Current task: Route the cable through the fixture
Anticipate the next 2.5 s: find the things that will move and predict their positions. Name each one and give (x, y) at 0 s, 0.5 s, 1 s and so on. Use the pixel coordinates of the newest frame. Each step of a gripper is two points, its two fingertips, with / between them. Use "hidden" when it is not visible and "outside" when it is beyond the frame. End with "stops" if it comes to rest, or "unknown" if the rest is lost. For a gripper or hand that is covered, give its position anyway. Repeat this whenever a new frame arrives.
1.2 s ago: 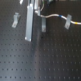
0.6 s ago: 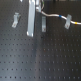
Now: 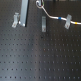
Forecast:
white cable with colored bands: (54, 17) (55, 18) stops
robot gripper: (40, 6)/(40, 5) (39, 11)/(39, 10) (39, 15)/(39, 13) (39, 18)/(39, 16) (39, 21)/(39, 19) (39, 24)/(39, 22)

